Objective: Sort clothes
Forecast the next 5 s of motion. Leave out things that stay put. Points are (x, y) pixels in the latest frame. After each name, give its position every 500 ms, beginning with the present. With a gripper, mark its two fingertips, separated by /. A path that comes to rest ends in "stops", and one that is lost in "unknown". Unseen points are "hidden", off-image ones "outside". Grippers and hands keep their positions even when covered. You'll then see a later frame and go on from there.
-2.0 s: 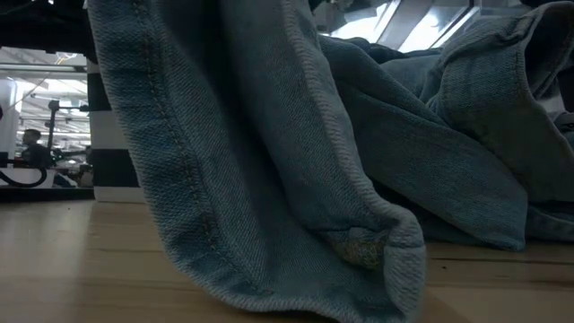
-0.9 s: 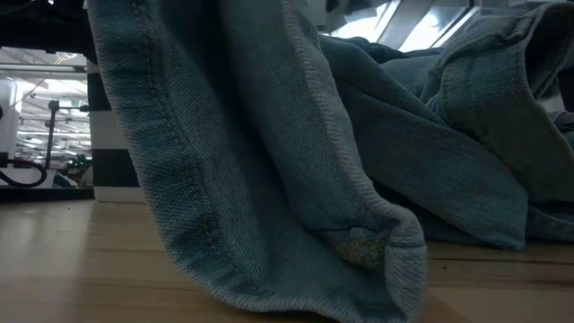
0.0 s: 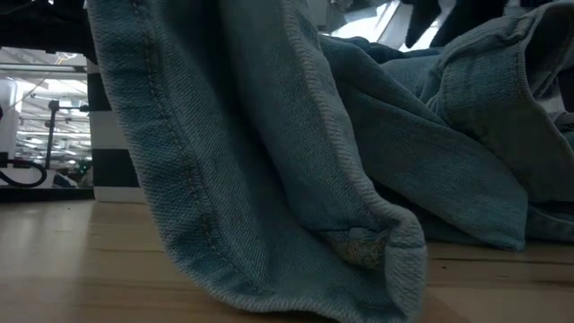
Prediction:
light blue jeans: (332, 148) (332, 148) (332, 148) (269, 154) (256, 160) (251, 163) (251, 172) stops
navy plaid shirt: (368, 76) (368, 76) (365, 76) (309, 76) (291, 76) (291, 74) (314, 66) stops
right gripper: (408, 48)/(430, 50) (417, 76)/(453, 81) (430, 102)/(488, 113) (417, 121)/(484, 135) (408, 126)/(466, 139) (399, 112)/(435, 121) (395, 90)/(413, 94) (390, 85)/(404, 90) (388, 82)/(404, 86) (387, 78)/(404, 83) (386, 71)/(409, 75)

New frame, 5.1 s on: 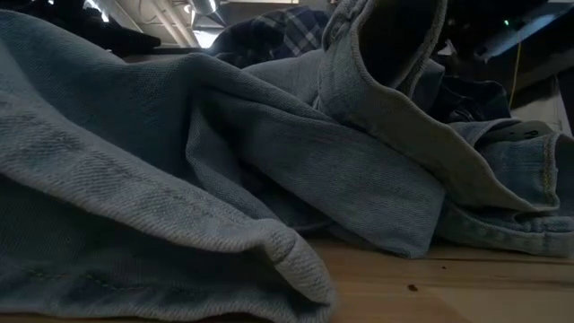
teal cloth: hidden hidden hidden hidden hidden hidden hidden (320, 14) (298, 13) hidden hidden
right gripper: (386, 67)/(413, 72) (394, 71)/(434, 80) (410, 95)/(455, 104) (424, 125)/(462, 132) (427, 126)/(443, 129) (410, 90)/(421, 92) (376, 37)/(386, 39) (333, 5)/(343, 7) (316, 8)/(330, 11) (331, 20)/(354, 24) (347, 34)/(379, 39)

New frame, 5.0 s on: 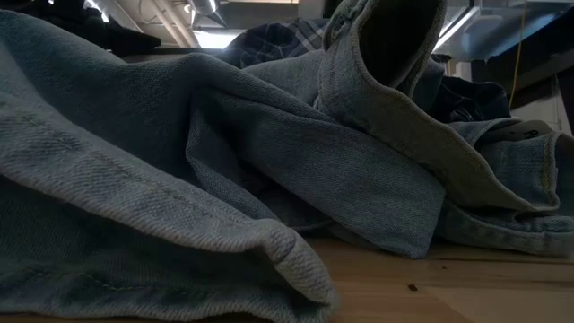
light blue jeans: (247, 172) (247, 172) (238, 161) (238, 153) (238, 144) (238, 144) (238, 144) (238, 144) (235, 144) (230, 144) (224, 144)
navy plaid shirt: (314, 69) (314, 69) (274, 49) hidden hidden hidden hidden hidden hidden hidden hidden
right gripper: (345, 31)/(377, 36) (377, 72)/(408, 76) (368, 58)/(390, 63) (365, 54)/(404, 61) (363, 49)/(417, 58) (396, 64)/(439, 87) (396, 78)/(450, 100) (375, 84)/(429, 105) (359, 96)/(407, 111) (359, 111)/(392, 121) (359, 126)/(377, 130)

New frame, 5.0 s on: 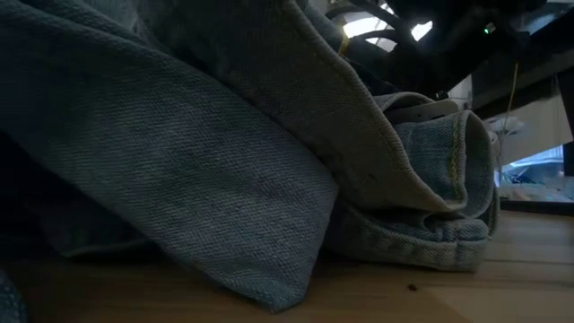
light blue jeans: (224, 144) (230, 150) (250, 166) (273, 179) (269, 184) stops
navy plaid shirt: hidden hidden (229, 42) (262, 48) (287, 58) (289, 59) (291, 60) (293, 62) (292, 63) (289, 63) (282, 69)
right gripper: (359, 126)/(377, 130) (353, 98)/(367, 102) (359, 76)/(372, 81) (357, 44)/(370, 48) (350, 22)/(363, 26) (351, 17)/(365, 22) (358, 15)/(372, 19) (365, 12)/(378, 16) (354, 19)/(380, 24) (332, 32)/(377, 38) (301, 47)/(369, 51)

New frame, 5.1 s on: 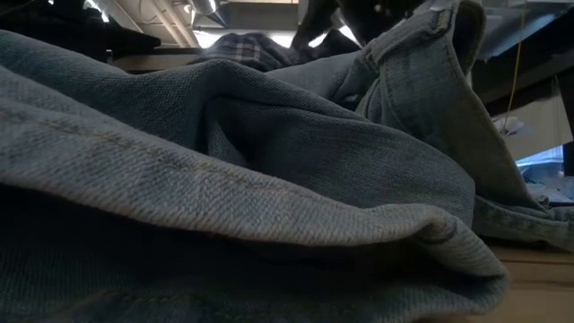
navy plaid shirt: (280, 70) (280, 69) (298, 64) (344, 54) (390, 44) (377, 44) (326, 49) (275, 55) (266, 57) stops
right gripper: (294, 50)/(368, 54) (326, 61)/(362, 64) (345, 67)/(359, 70) outside outside outside outside (267, 34)/(296, 36) (312, 23)/(339, 19) (347, 36)/(379, 36) (367, 54)/(407, 61)

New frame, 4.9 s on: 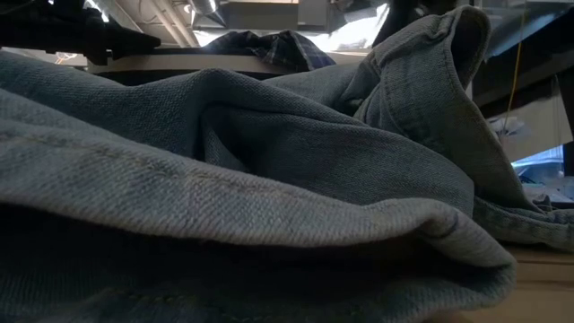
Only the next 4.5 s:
dark gray garment: hidden hidden hidden hidden (336, 72) (291, 60) (246, 48) (209, 39) stops
right gripper: (370, 52)/(408, 58) (359, 64)/(402, 73) (354, 81)/(395, 85) (368, 108)/(386, 109) (352, 65)/(363, 67) (329, 49)/(346, 50) (305, 33)/(329, 32) (299, 20)/(327, 18) (364, 21)/(392, 22) (439, 18)/(466, 27)

